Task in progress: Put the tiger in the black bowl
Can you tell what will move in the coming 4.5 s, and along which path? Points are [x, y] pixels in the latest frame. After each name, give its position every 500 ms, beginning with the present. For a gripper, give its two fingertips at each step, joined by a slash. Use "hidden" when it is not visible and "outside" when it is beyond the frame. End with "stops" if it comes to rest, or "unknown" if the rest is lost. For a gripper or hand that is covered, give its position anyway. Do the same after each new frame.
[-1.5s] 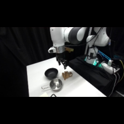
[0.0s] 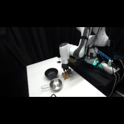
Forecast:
plush tiger toy: [67, 75] [67, 75] [66, 74] [66, 73] [61, 68] [56, 66] [53, 67] [52, 69] [51, 72] [51, 74]
black robot gripper: [65, 73]/[70, 76] [66, 75]/[68, 77] [66, 74]/[67, 76] [65, 73]/[66, 74] [61, 68]/[62, 69] [55, 66]/[57, 67] [52, 66]/[53, 67] [51, 67]/[52, 69] [50, 68]/[52, 70] [50, 69]/[51, 71]

